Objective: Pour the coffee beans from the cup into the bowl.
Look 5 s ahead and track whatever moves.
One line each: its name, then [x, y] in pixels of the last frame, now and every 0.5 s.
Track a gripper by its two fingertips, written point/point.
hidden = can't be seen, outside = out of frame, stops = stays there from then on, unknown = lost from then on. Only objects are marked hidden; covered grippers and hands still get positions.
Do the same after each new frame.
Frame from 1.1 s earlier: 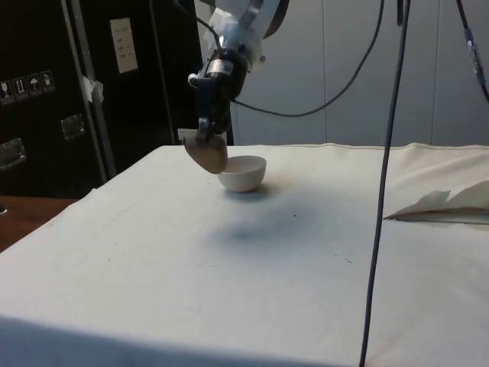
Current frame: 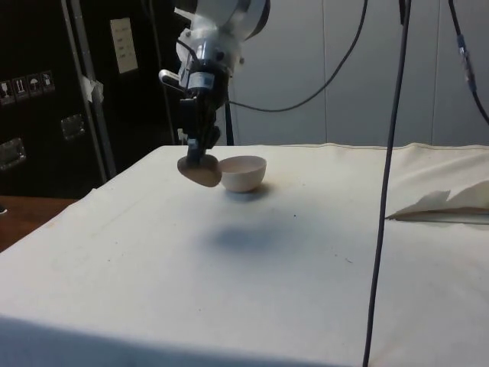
small brown cup: [199, 171] [197, 175] [194, 180] [192, 185] [190, 190] [189, 195] [192, 198] [196, 199] [196, 203] [196, 207] [194, 210]
robot gripper: [192, 167]/[199, 161] [190, 173]/[197, 167] [188, 179]/[194, 174] [186, 186]/[192, 180] [185, 193]/[190, 186] [184, 200]/[188, 193] [188, 203]/[191, 196] [192, 206]/[194, 198] [193, 210]/[195, 202] [193, 215]/[195, 206] [189, 217]/[195, 203]

